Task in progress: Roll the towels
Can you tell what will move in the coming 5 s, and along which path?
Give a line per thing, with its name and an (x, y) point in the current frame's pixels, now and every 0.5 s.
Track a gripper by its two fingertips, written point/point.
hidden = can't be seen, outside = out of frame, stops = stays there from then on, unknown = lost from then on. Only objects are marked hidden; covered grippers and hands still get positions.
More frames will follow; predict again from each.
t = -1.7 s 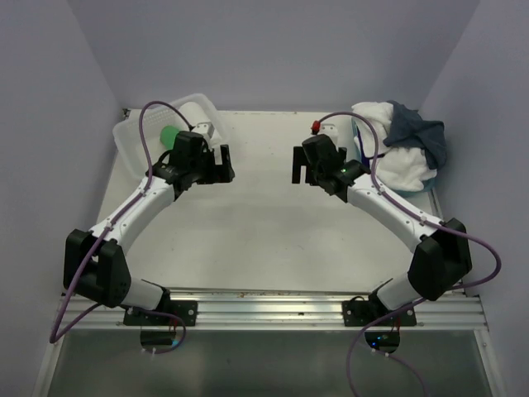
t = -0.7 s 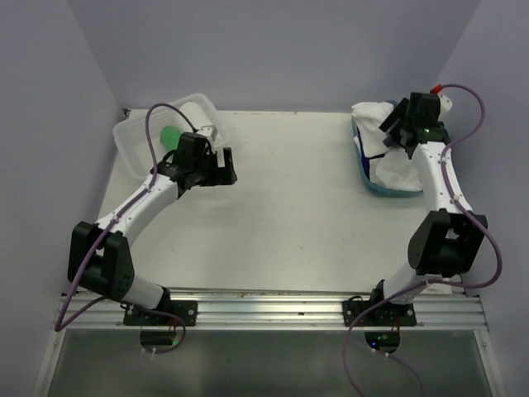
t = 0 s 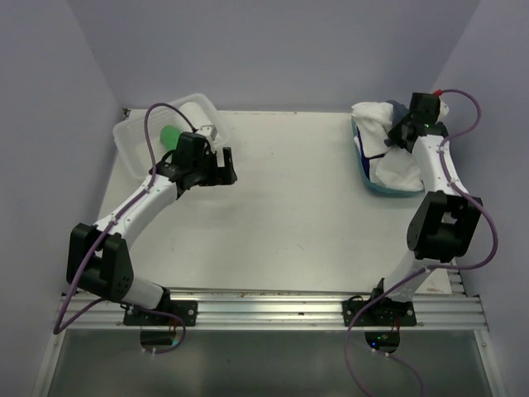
dark blue towel: (417, 133) (384, 127) (351, 121) (318, 114) (268, 189) (268, 202) (263, 197) (234, 169) (226, 166) (259, 208) (260, 212)
robot's left gripper: (210, 179)/(236, 178) (209, 177)/(235, 176) (208, 176)/(234, 174) (188, 174)/(216, 169) (169, 176)/(198, 170) (224, 200)/(248, 200) (245, 211)/(252, 210) (236, 180)/(236, 180) (198, 117)/(198, 117) (263, 197)/(282, 203) (195, 207)/(214, 201)
robot's right gripper: (394, 138)/(395, 138) (415, 101)/(416, 101) (422, 59)/(423, 59) (332, 73)/(333, 74) (274, 151)/(296, 152) (291, 188)/(312, 190) (287, 200)/(298, 201) (274, 157)/(274, 157) (248, 119)/(248, 119) (321, 183)/(337, 190) (281, 184)/(300, 182)

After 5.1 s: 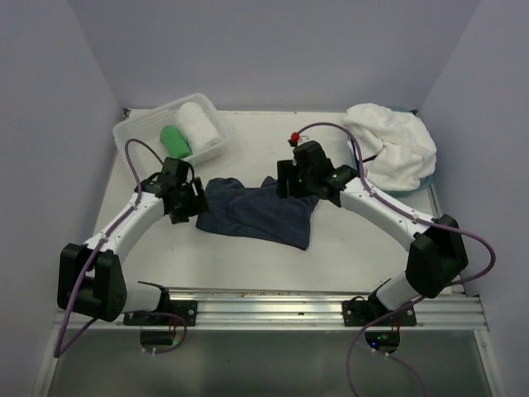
dark blue towel: (260, 212) (260, 212) (260, 212) (260, 212) (260, 212) (260, 211) (260, 205) (266, 173) stops
robot's left gripper: (189, 219)/(209, 211) (194, 229)/(203, 225) (201, 227)/(201, 227) (202, 225)/(202, 225) (201, 223)/(201, 223) (201, 221)/(201, 221) (201, 211)/(201, 211) (168, 137)/(168, 137) (181, 216)/(181, 216) (181, 212)/(181, 212) (181, 207)/(181, 207)
robot's right gripper: (278, 191)/(297, 189) (264, 194)/(283, 188) (253, 203)/(271, 195) (235, 208)/(252, 199) (235, 210)/(238, 209) (247, 197)/(248, 196) (256, 185)/(256, 185) (315, 107)/(315, 107) (336, 197)/(355, 200) (344, 197)/(355, 200) (354, 184)/(366, 188)

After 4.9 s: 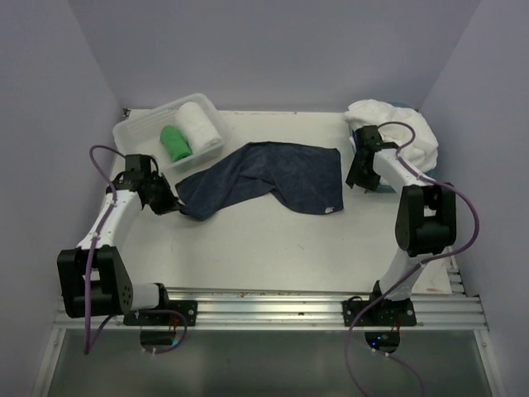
dark blue towel: (266, 177) (266, 177) (266, 177) (266, 176) (266, 176) (265, 174) (264, 173) (265, 172) (270, 169) (273, 191) (270, 216)
clear plastic basket: (171, 137) (171, 137) (171, 137) (171, 137) (171, 137) (170, 134) (169, 127) stops
rolled green towel: (175, 143) (175, 143) (175, 143) (175, 143) (175, 143) (175, 138) (172, 132) stops
rolled white towel: (198, 127) (198, 127) (198, 127) (198, 127) (198, 127) (197, 124) (195, 119) stops
robot's left gripper: (181, 207)/(181, 207) (181, 207)/(181, 207) (176, 207)/(176, 207) (174, 196)/(174, 196) (174, 193)/(174, 193) (185, 173)/(185, 173) (184, 153)/(184, 153) (163, 142)/(163, 142) (146, 128)/(146, 128) (104, 135)/(104, 135) (130, 168)/(130, 168)
robot's right gripper: (354, 187)/(366, 191) (348, 177)/(365, 183) (331, 209)/(348, 216) (330, 203)/(341, 210) (335, 210)/(335, 210) (335, 191)/(335, 191) (335, 185)/(335, 185) (366, 161)/(366, 161) (401, 144)/(401, 144) (461, 171)/(461, 171) (411, 193)/(411, 193)

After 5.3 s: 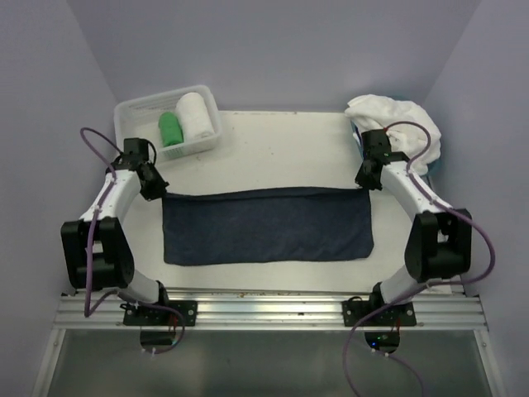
dark blue towel: (268, 227) (269, 219) (270, 227) (275, 233) (275, 234) (275, 235) (275, 237) (276, 237) (276, 237) (273, 237) (263, 234)
robot's left gripper: (163, 194)/(163, 194) (166, 190)/(166, 190) (162, 205)/(162, 205) (167, 226)/(167, 226) (166, 231)/(166, 231) (166, 241)/(166, 241) (166, 245)/(166, 245) (159, 251)/(173, 239) (186, 228)/(193, 223) (189, 233)/(195, 227) (164, 219)/(170, 213)
robot's right gripper: (366, 185)/(366, 185) (361, 172)/(361, 172) (371, 201)/(371, 201) (384, 215)/(384, 215) (383, 223)/(383, 223) (384, 228)/(384, 228) (387, 230)/(387, 230) (377, 224)/(396, 237) (368, 220)/(373, 222) (362, 224)/(367, 227) (338, 222)/(344, 225)

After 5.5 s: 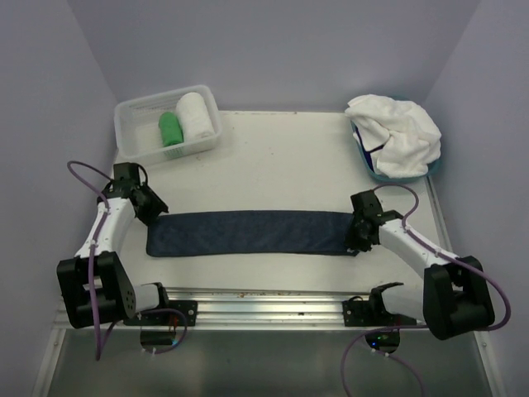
dark blue towel: (255, 232) (255, 232) (255, 232) (260, 232) (291, 229) (285, 226) (279, 223) (273, 223) (270, 225) stops
robot's left gripper: (159, 218)/(166, 211) (158, 222)/(167, 214) (162, 225)/(170, 218) (167, 229)/(175, 222) (207, 234)/(216, 229) (236, 225)/(245, 221) (210, 214)/(219, 210) (212, 234)/(216, 232) stops
robot's right gripper: (346, 244)/(351, 246) (358, 225)/(369, 231) (352, 229)/(363, 234) (362, 230)/(362, 230) (394, 208)/(394, 208) (367, 183)/(367, 183) (305, 184)/(305, 184) (254, 197)/(254, 197) (233, 207)/(233, 207) (228, 214)/(228, 214) (216, 220)/(232, 215)

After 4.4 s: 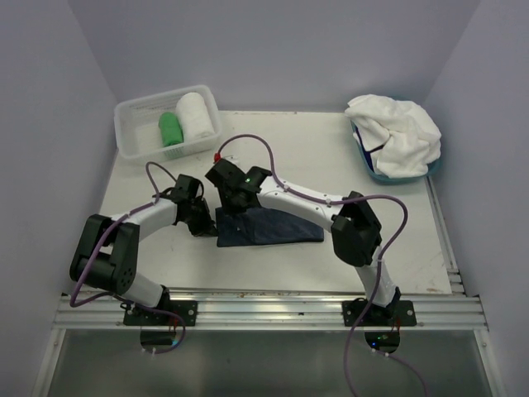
dark blue towel: (269, 226) (268, 226) (268, 224) (268, 224) (265, 223) (264, 223) (274, 216) (278, 209) (276, 208) (281, 205) (282, 208)
robot's left gripper: (217, 233)/(217, 233) (217, 233)/(217, 233) (207, 222)/(208, 221) (234, 227)/(235, 227) (225, 233)/(226, 233) (224, 232)/(226, 231) (242, 205)/(243, 204) (246, 174)/(249, 173) (251, 204)/(255, 204) (259, 203)/(262, 203) (257, 209)/(262, 209)
robot's right gripper: (230, 212)/(230, 212) (217, 221)/(227, 218) (266, 200)/(272, 199) (304, 208)/(306, 208) (306, 214)/(308, 214) (305, 207)/(307, 206) (318, 228)/(319, 228) (310, 234)/(312, 234) (299, 226)/(301, 226) (298, 233)/(299, 233) (294, 229)/(296, 229)

